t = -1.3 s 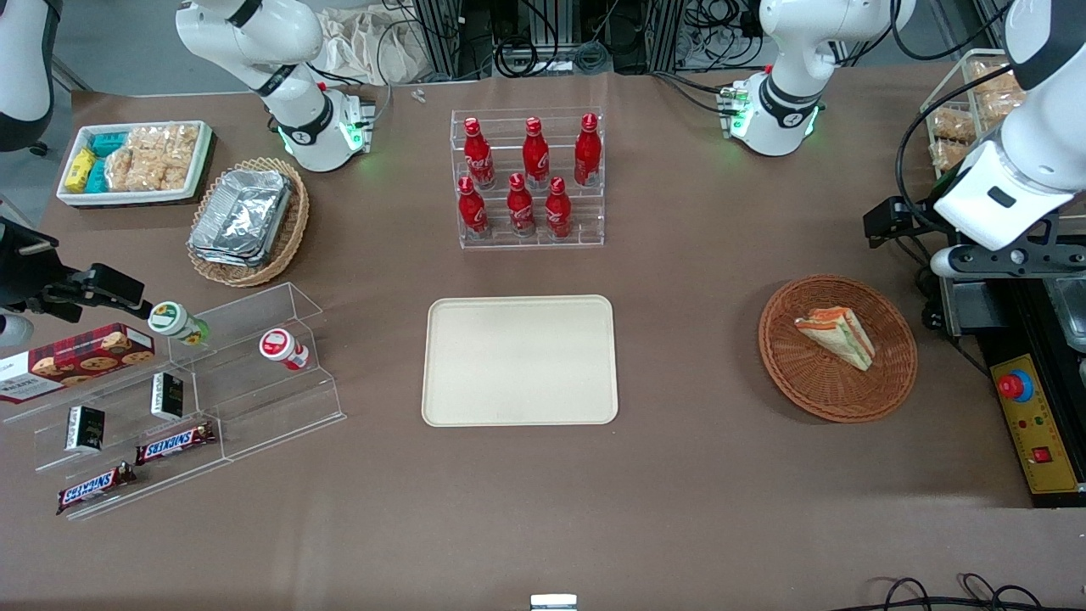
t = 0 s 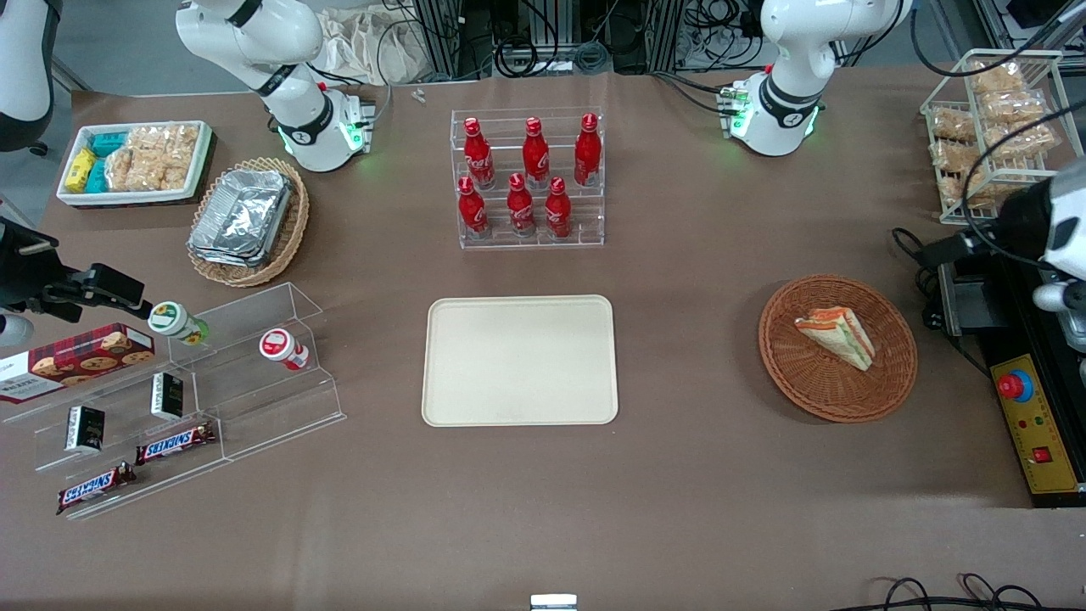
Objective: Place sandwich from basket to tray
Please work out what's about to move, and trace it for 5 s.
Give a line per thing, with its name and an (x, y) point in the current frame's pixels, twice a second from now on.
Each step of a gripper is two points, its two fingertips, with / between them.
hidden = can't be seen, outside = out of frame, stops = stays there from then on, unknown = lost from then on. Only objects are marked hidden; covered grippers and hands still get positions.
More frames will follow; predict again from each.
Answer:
wrapped triangular sandwich: (838, 334) (838, 334) (838, 334) (838, 334) (838, 334) (838, 333) (782, 317) (725, 302) (653, 312) (606, 335) (595, 346)
gripper: (919, 263)/(975, 242) (896, 297)/(938, 267) (849, 324)/(881, 293) (828, 337)/(859, 306) (823, 340)/(852, 312) (835, 332)/(847, 321) (845, 305)/(854, 299) (746, 276)/(755, 273) (626, 277)/(635, 277) (594, 318)/(602, 318) (587, 328)/(596, 329)

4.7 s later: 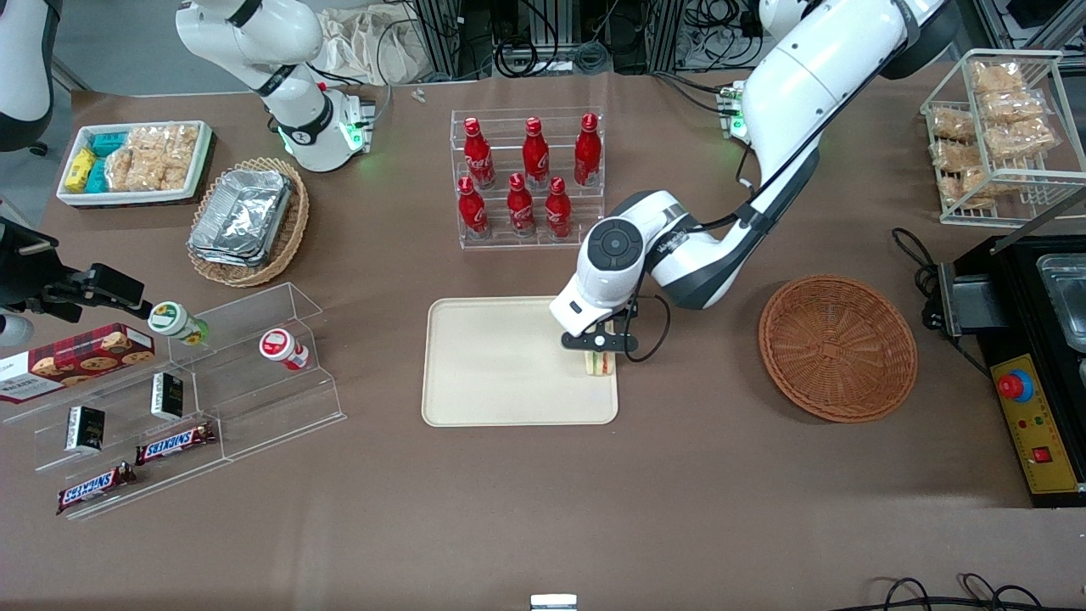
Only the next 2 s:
gripper: (591, 322)/(599, 323) (581, 330)/(603, 331) (602, 325)/(654, 322) (713, 295)/(776, 291) (871, 265)/(941, 262)

